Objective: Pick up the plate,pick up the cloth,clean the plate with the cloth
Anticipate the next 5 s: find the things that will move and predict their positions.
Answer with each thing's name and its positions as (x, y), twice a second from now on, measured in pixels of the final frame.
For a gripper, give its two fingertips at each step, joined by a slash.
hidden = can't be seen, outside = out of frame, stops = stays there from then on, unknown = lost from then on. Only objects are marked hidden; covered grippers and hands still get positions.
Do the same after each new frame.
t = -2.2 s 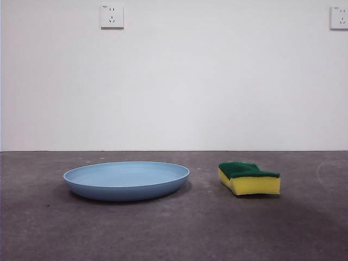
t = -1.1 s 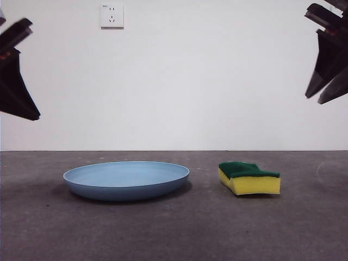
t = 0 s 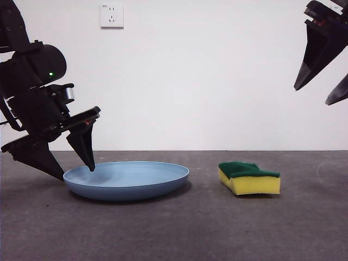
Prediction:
blue plate: (127, 181) (127, 181) (124, 138) (113, 98) (105, 98) (133, 123) (169, 130) (184, 123) (190, 116) (196, 106) (191, 104)
yellow and green sponge: (249, 178) (249, 178) (249, 178) (249, 178) (247, 179) (217, 132) (200, 117) (208, 128) (205, 118) (183, 108) (181, 90)
left gripper: (65, 180)/(92, 170) (71, 182)/(91, 179) (78, 129)/(83, 129) (67, 84)/(72, 85) (59, 81)/(64, 82) (85, 101)/(90, 103) (116, 109)/(122, 110) (129, 105)/(135, 106) (134, 101)/(139, 101) (138, 97)/(143, 96) (132, 99)/(137, 99)
right gripper: (295, 90)/(327, 104) (295, 90)/(327, 104) (266, 87)/(296, 98) (242, 141)/(270, 144) (241, 173)/(257, 173) (215, 126)/(221, 125) (196, 112)/(202, 112) (203, 125)/(209, 124) (202, 114)/(208, 114) (183, 102)/(190, 102) (182, 86)/(188, 87)

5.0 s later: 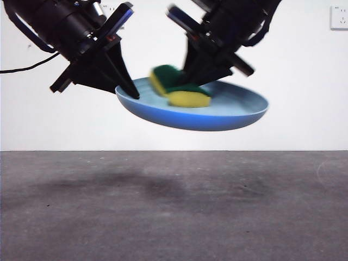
blue plate: (192, 104) (146, 139) (124, 174) (125, 183) stops
yellow and green sponge: (179, 88) (222, 74) (255, 38) (256, 117) (249, 175) (256, 179) (261, 181) stops
left gripper: (133, 99)/(138, 98) (98, 122)/(103, 123) (72, 161)/(89, 161) (72, 97)/(106, 83) (69, 41)/(111, 15) (60, 39)/(96, 22) outside outside (20, 31)/(23, 25) outside outside
right gripper: (180, 83)/(186, 85) (220, 66)/(228, 66) (253, 31)/(261, 31) (253, 110)/(260, 110) (241, 174)/(265, 175) (243, 124)/(271, 127) outside outside (330, 1)/(333, 4) stops

